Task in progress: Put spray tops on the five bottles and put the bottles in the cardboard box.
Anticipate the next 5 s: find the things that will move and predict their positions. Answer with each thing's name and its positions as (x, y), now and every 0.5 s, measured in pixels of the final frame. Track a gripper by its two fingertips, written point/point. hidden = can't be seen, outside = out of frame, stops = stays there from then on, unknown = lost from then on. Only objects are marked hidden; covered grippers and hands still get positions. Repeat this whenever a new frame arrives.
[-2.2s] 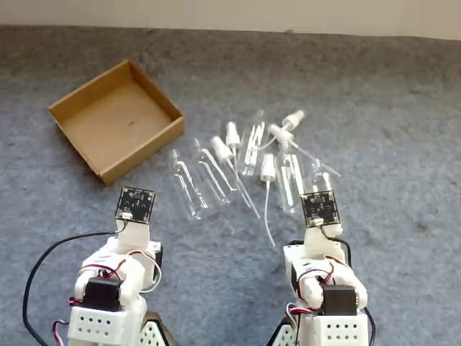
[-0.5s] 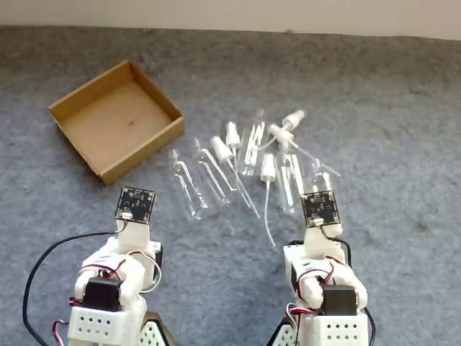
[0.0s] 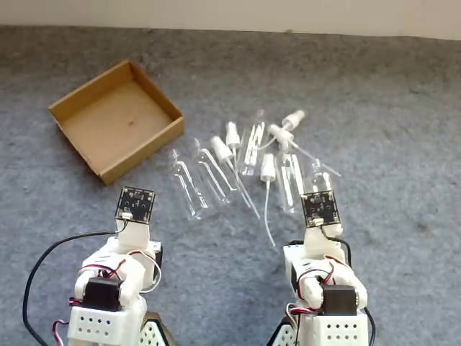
left gripper: (139, 229)/(145, 230) (139, 229)/(145, 230) (139, 229)/(145, 230) (139, 228)/(145, 229) (137, 220)/(147, 221) (126, 209)/(145, 211) (139, 198)/(172, 194) (159, 188)/(206, 177) (162, 188)/(212, 172) (154, 194)/(199, 175) (154, 193)/(199, 177)

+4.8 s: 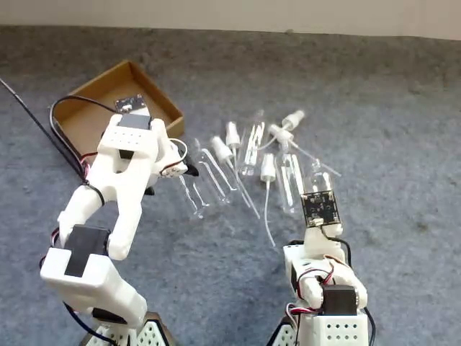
clear plastic bottle: (187, 187) (182, 190) (171, 196) (170, 196) (170, 195) (174, 185) (177, 182) (180, 189) (178, 195) stops
left gripper: (153, 194)/(198, 175) (155, 198)/(200, 183) (157, 210)/(202, 196) (159, 210)/(198, 201) (160, 208)/(193, 203) (163, 196)/(197, 195) (164, 186)/(202, 188) (162, 189)/(200, 199) (160, 200)/(198, 217) (163, 194)/(204, 208) (163, 192)/(205, 206)
right gripper: (310, 232)/(316, 231) (310, 232)/(316, 231) (310, 232)/(316, 231) (310, 232)/(316, 231) (310, 232)/(316, 231) (310, 232)/(316, 231) (310, 232)/(316, 231) (310, 232)/(316, 231) (310, 232)/(316, 231) (313, 229)/(319, 228) (325, 215)/(331, 214)

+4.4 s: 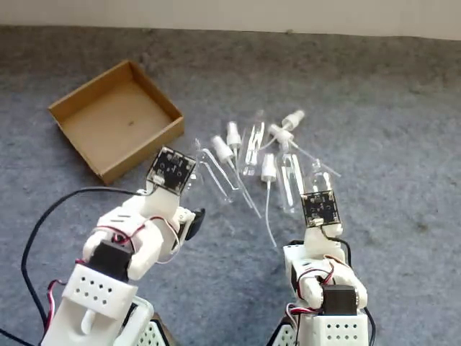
clear plastic bottle: (215, 172) (215, 172) (215, 172) (215, 172) (215, 172) (215, 172) (215, 172) (210, 174) (202, 177) stops
white spray top with tube: (233, 167) (233, 167) (233, 167) (233, 167) (233, 167) (233, 167) (233, 167) (230, 168) (226, 170) stops
white spray top with tube: (236, 154) (236, 154) (236, 154) (236, 154) (236, 154) (236, 154) (235, 154) (232, 154) (226, 154) stops
left gripper: (163, 195)/(204, 209) (163, 192)/(205, 207) (164, 190)/(206, 205) (164, 187)/(207, 203) (165, 190)/(207, 207) (160, 190)/(203, 204) (154, 190)/(197, 201) stops
right gripper: (310, 232)/(316, 231) (322, 219)/(328, 218) (333, 205)/(340, 204) (345, 192)/(352, 190) (347, 181)/(355, 180) (315, 169)/(331, 168) (270, 161)/(293, 160) (258, 168)/(283, 166) (258, 173)/(281, 171) (260, 174)/(279, 172) (260, 174)/(277, 173)

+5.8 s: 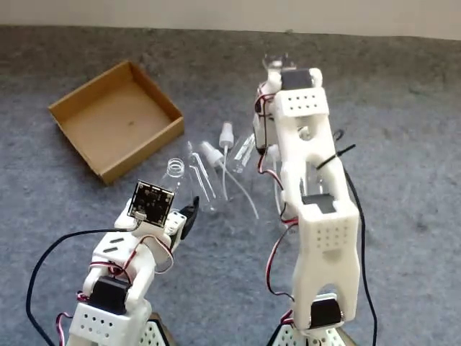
clear plastic bottle: (172, 192) (193, 207) (214, 222) (223, 229) (230, 234) stops
white spray top with tube: (275, 172) (275, 155) (274, 139) (277, 137) (280, 143) (273, 147) (276, 146) (277, 144) (276, 146) (264, 151) (263, 154)
left gripper: (153, 185)/(197, 196) (176, 197)/(218, 214) (198, 209)/(238, 232) (207, 215)/(247, 241) (213, 220)/(253, 248) stops
right gripper: (266, 154)/(281, 153) (266, 136)/(282, 135) (266, 119)/(284, 118) (274, 115)/(294, 117) (277, 119)/(300, 122) (269, 123)/(291, 126) (273, 122)/(299, 126) (274, 120)/(300, 125) (273, 123)/(300, 128) (259, 128)/(286, 131) (256, 132)/(283, 135)

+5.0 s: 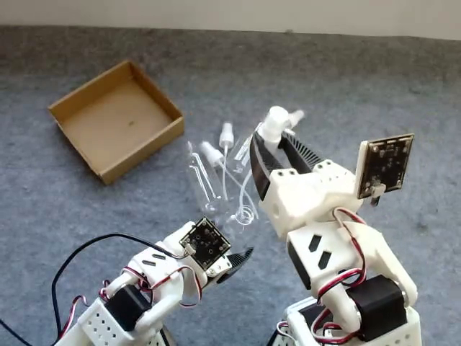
clear plastic bottle: (230, 234) (230, 221) (232, 213) (231, 210) (229, 207) (213, 188) (184, 169) (163, 158) (163, 155) (171, 154) (175, 153)
white spray top with tube: (263, 154) (254, 176) (251, 187) (250, 187) (250, 183) (230, 161) (196, 139) (165, 125) (161, 122) (169, 121) (174, 121)
left gripper: (213, 220)/(253, 248) (215, 208)/(253, 234) (218, 199)/(254, 225) (217, 198)/(252, 223) (212, 196)/(249, 220) (194, 180)/(236, 196) (165, 162)/(210, 171) (142, 156)/(190, 154) (142, 154)/(191, 150) (149, 152)/(200, 148) (154, 151)/(205, 147)
right gripper: (256, 132)/(283, 135) (248, 158)/(272, 159) (246, 172)/(269, 172) (248, 183)/(271, 180) (251, 192)/(273, 187) (255, 196)/(275, 189) (260, 196)/(269, 194) (243, 197)/(248, 195) (231, 195)/(236, 192) (229, 190)/(234, 187) (228, 187)/(233, 185)

